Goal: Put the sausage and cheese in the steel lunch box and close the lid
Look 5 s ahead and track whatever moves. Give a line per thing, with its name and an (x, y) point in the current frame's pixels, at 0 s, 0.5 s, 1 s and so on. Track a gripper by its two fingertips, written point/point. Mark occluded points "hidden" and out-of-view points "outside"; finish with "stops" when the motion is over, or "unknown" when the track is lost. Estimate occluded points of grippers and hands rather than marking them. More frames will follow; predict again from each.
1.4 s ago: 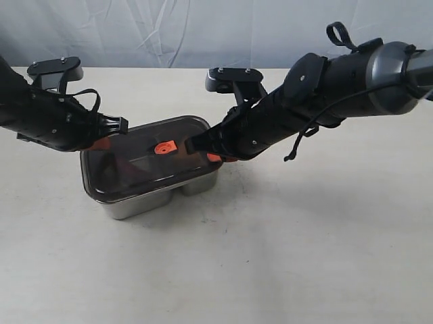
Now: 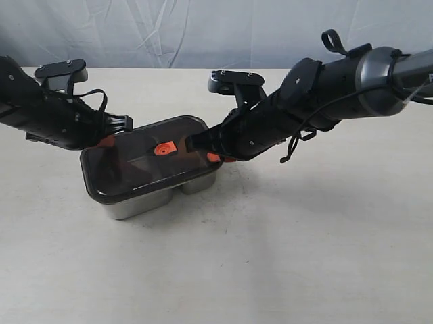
robot's left gripper: (113, 146)/(113, 146) (39, 36)/(39, 36) outside outside outside outside outside outside outside outside outside
robot's right gripper: (211, 158)/(211, 158) (271, 84)/(272, 84) (306, 106)/(306, 106) outside outside outside outside stops

